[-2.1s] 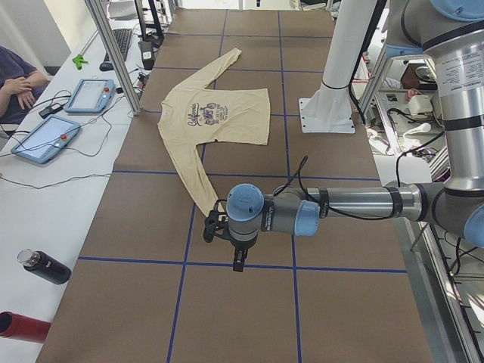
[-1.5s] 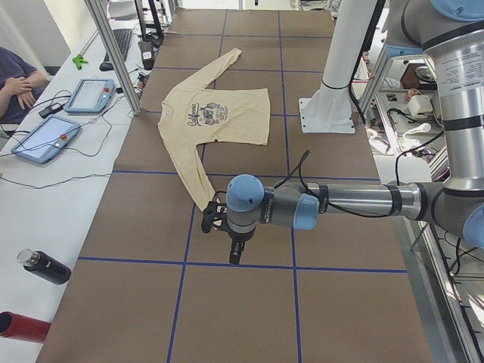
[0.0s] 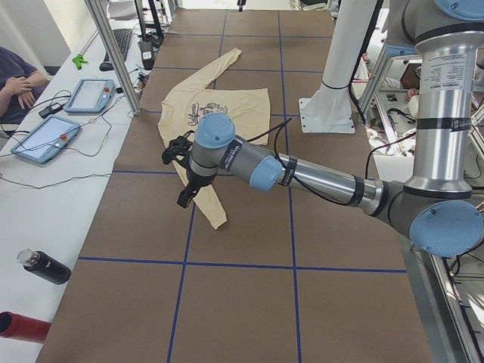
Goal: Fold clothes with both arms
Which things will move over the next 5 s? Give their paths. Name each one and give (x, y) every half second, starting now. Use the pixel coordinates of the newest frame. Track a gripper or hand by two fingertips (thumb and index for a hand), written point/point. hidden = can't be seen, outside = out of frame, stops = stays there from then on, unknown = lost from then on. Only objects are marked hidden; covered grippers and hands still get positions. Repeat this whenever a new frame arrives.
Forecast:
robot's right gripper: (240, 14)/(238, 9) (236, 37)/(235, 33) (236, 46)/(235, 42) (236, 50)/(235, 47) (235, 51)/(235, 48) (236, 50)/(236, 48) (236, 49)/(236, 49) (235, 49)/(235, 49) (227, 41)/(227, 41) (208, 43)/(209, 43) (192, 64)/(192, 64)

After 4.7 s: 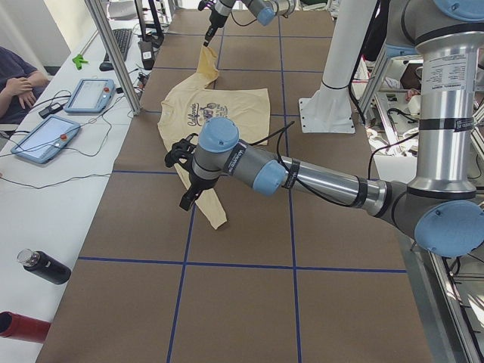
robot's left gripper: (188, 206)/(204, 186) (187, 206)/(204, 186) (188, 206)/(204, 185) (187, 205)/(204, 185) (186, 193)/(205, 176) (195, 207)/(213, 191) (206, 218)/(221, 202) (209, 225)/(220, 209) (218, 227)/(225, 214) (219, 231)/(226, 218) (220, 229)/(226, 218)
robot's right gripper: (203, 48)/(203, 48) (185, 77)/(185, 77) (180, 94)/(185, 92) (175, 93)/(188, 85) (185, 78)/(195, 69) (204, 50)/(207, 41) (220, 28)/(219, 20) (229, 18)/(228, 12) stops

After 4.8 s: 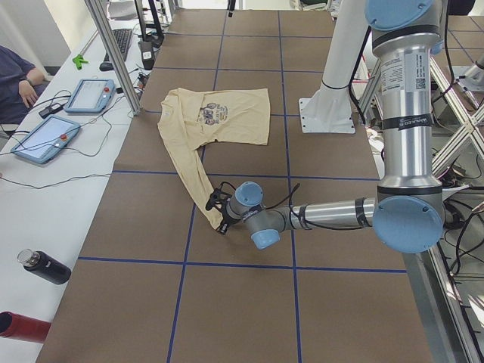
cream long-sleeved shirt: (207, 129) (207, 129) (207, 129) (207, 128) (207, 128) (208, 126) (209, 122) (210, 120) stops
human hand on the right: (20, 95)/(28, 107) outside outside outside outside outside (2, 39)/(0, 44) outside outside outside outside
robot's left gripper: (220, 230)/(226, 219) (220, 227)/(225, 218) (221, 225)/(224, 218) (223, 218)/(223, 218) (224, 206)/(224, 205) (203, 170)/(204, 170) (189, 115)/(189, 115) (201, 83)/(202, 83) (214, 79)/(215, 73) (219, 84)/(220, 71) (233, 107)/(235, 93)
robot's right gripper: (230, 17)/(229, 11) (230, 18)/(229, 11) (230, 18)/(229, 11) (230, 18)/(229, 11) (230, 18)/(229, 11) (230, 18)/(229, 11) (230, 18)/(229, 11) (230, 18)/(229, 12) (230, 18)/(229, 12) (228, 24)/(229, 18) (238, 44)/(240, 38)

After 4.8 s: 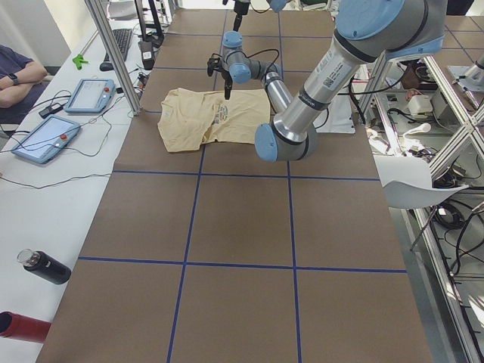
human hand on the right: outside outside (2, 42)/(0, 47) (2, 41)/(0, 45) (2, 39)/(0, 41) (2, 37)/(0, 37) (2, 39)/(0, 39) (2, 46)/(0, 49) (2, 50)/(0, 53) stops
robot's left gripper: (226, 98)/(228, 84) (246, 121)/(249, 107) (258, 135)/(259, 122) (261, 142)/(262, 133) (262, 145)/(263, 138) (263, 146)/(264, 141) (267, 144)/(267, 142) (268, 141)/(268, 141) (268, 137)/(268, 137) stops
robot's right gripper: (233, 37)/(235, 32) (247, 57)/(250, 50) (253, 63)/(256, 57) (253, 63)/(256, 57) (253, 63)/(256, 57) (253, 63)/(256, 57) (255, 64)/(257, 58) (260, 73)/(263, 66) (265, 83)/(266, 80) (265, 90)/(266, 86) (264, 90)/(265, 87)

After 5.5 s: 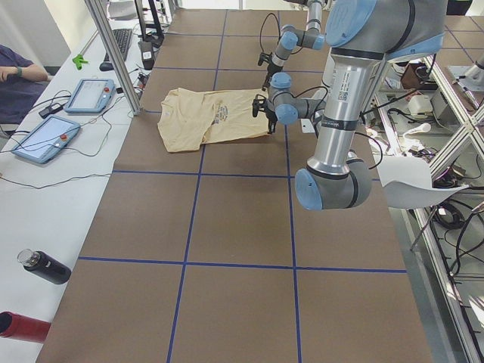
cream long-sleeved shirt: (212, 117) (218, 114) (225, 111) (231, 112) (237, 116) (241, 120) stops
robot's left gripper: (269, 134)/(269, 133) (269, 133)/(269, 133) (277, 117)/(277, 116) (302, 91)/(302, 91) (283, 107)/(283, 107) (251, 115)/(251, 114) (230, 131)/(230, 131) (226, 142)/(226, 142) (231, 137)/(233, 126) (258, 138)/(258, 124) (264, 140)/(264, 130)
robot's right gripper: (263, 91)/(264, 87) (263, 89)/(263, 89) (267, 74)/(267, 74) (286, 46)/(286, 46) (269, 61)/(269, 61) (236, 60)/(236, 60) (219, 77)/(219, 77) (215, 84)/(215, 84) (213, 79)/(217, 74) (215, 73)/(219, 66) (215, 73)/(219, 66)

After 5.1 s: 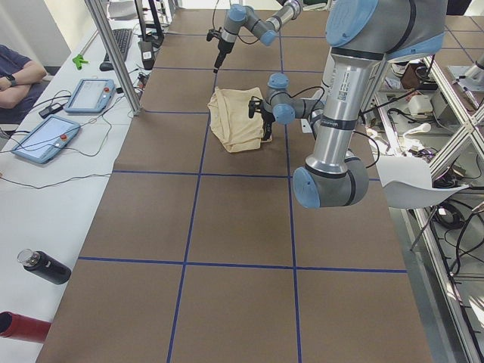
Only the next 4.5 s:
cream long-sleeved shirt: (240, 120) (238, 121) (237, 121) (228, 126) (212, 135) (200, 141) stops
robot's left gripper: (264, 140)/(264, 131) (267, 140)/(267, 133) (266, 137)/(266, 136) (239, 147)/(239, 147) (180, 150)/(180, 149) (157, 144)/(161, 139) (164, 146)/(175, 134) stops
robot's right gripper: (215, 73)/(219, 66) (215, 73)/(219, 66) (215, 73)/(219, 66) (215, 74)/(219, 67) (215, 74)/(219, 67) (215, 75)/(219, 68) (209, 91)/(215, 84) (215, 113)/(222, 106) (222, 118)/(225, 114) (225, 119)/(228, 115)

